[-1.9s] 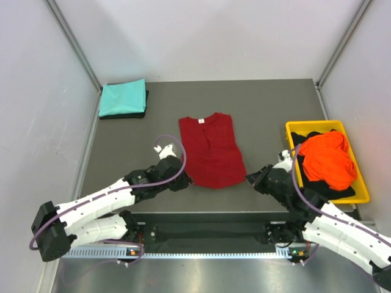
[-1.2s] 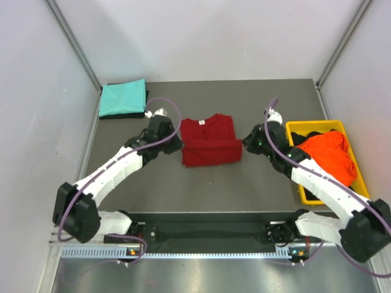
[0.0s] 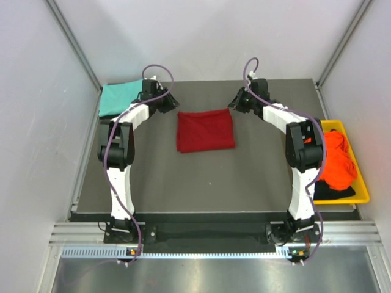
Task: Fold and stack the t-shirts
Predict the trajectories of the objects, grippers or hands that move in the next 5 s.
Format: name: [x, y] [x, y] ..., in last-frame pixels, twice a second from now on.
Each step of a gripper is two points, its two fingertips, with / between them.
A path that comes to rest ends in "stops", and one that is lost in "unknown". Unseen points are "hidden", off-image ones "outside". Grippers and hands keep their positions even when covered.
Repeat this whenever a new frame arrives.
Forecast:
robot's left gripper: [175, 107]/[179, 104] [179, 113]/[183, 112] [182, 118]/[185, 116] [183, 115]/[186, 114] [174, 111]/[180, 108] [195, 127]/[200, 125] [188, 132]/[193, 130] [177, 126]/[185, 123] [176, 131]/[184, 128] [185, 138]/[186, 138] [180, 145]/[187, 141]
robot's right gripper: [229, 106]/[230, 107] [228, 115]/[238, 117] [224, 122]/[233, 123] [224, 121]/[227, 122] [231, 117]/[240, 120] [226, 129]/[226, 129] [231, 137]/[232, 137] [226, 117]/[227, 118] [228, 120]/[231, 122] [235, 133]/[241, 136] [234, 143]/[241, 146]

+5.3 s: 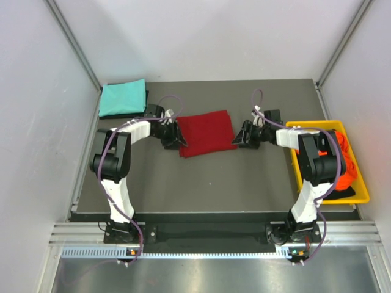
dark red t-shirt: [206, 134] [206, 134] [206, 134] [206, 134] [206, 134] [207, 134] [209, 133] [198, 128] [167, 115] [141, 103] [138, 92]
robot's left gripper: [180, 148]/[187, 145] [176, 151]/[184, 148] [186, 154]/[186, 154] [180, 158]/[188, 154] [178, 139]/[187, 135] [184, 135]/[191, 131] [191, 130]/[191, 130] [180, 119]/[180, 119] [155, 103]/[155, 103] [130, 87]/[130, 87] [127, 77]/[127, 77]

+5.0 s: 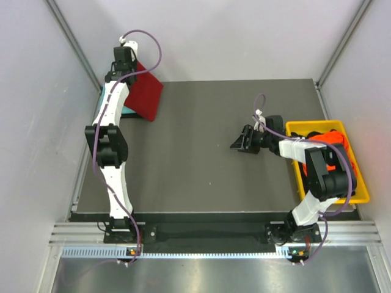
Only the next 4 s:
dark red t-shirt: [137, 91] [130, 90] [125, 93] [125, 97] stops
robot's left gripper: [127, 76]/[127, 76] [115, 76]/[115, 76] [106, 84]/[106, 84] [100, 90]/[107, 90] [101, 92]/[109, 90] [151, 99]/[158, 98] [176, 134]/[190, 135] [165, 128]/[180, 133] [165, 131]/[180, 134]
robot's right gripper: [230, 147]/[237, 149] [230, 147]/[237, 150] [230, 147]/[237, 149] [230, 147]/[237, 150] [230, 147]/[237, 150] [230, 146]/[238, 149] [236, 126]/[252, 128] [244, 133]/[261, 134] [241, 135]/[256, 135]

